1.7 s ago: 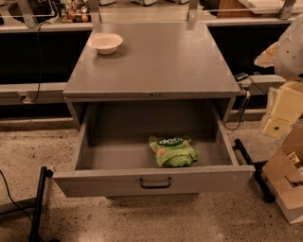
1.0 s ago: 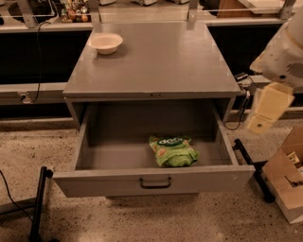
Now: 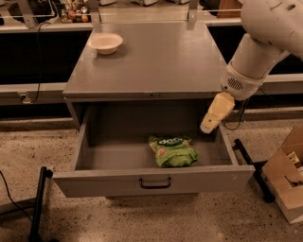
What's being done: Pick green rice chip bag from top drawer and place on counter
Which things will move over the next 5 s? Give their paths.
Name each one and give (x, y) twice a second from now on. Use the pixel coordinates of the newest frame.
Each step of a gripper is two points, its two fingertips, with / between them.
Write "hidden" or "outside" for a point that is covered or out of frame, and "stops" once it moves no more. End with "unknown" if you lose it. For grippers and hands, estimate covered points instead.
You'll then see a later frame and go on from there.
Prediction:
green rice chip bag: (174, 152) (174, 152) (174, 152) (174, 152) (174, 152) (174, 152) (174, 152) (174, 152) (174, 153) (169, 152) (171, 138)
robot gripper: (205, 131)/(229, 90) (197, 137)/(229, 100) (186, 147)/(226, 117) (177, 155)/(223, 130) (174, 153)/(223, 131) (168, 149)/(220, 137) (163, 152)/(217, 145) (160, 157)/(210, 152) (160, 163)/(198, 155) (165, 157)/(188, 145) (173, 141)/(191, 130)

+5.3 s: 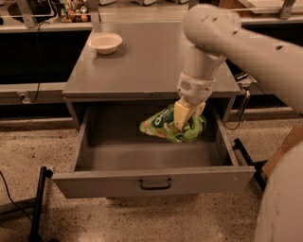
green rice chip bag: (174, 124) (179, 102) (178, 68) (175, 52) (175, 53) (167, 66) (166, 61) (162, 53) (158, 51) (157, 52) (155, 54)
robot gripper: (179, 129)/(196, 118) (185, 103)/(202, 92) (184, 68)/(200, 58) (181, 51)/(197, 44) (181, 53)/(196, 47) (173, 67)/(188, 60) (172, 62)/(187, 55) (168, 55)/(181, 49) (164, 54)/(176, 49) (163, 56)/(175, 50) (161, 58)/(172, 52)

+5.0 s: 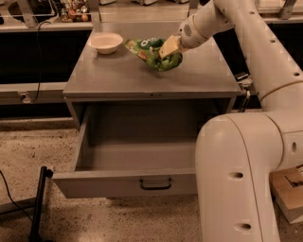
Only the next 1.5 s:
green rice chip bag: (155, 54) (156, 57) (156, 60) (156, 60)
robot gripper: (161, 58)/(172, 52) (157, 58)/(173, 52) (155, 51)/(176, 44) (157, 44)/(179, 38)

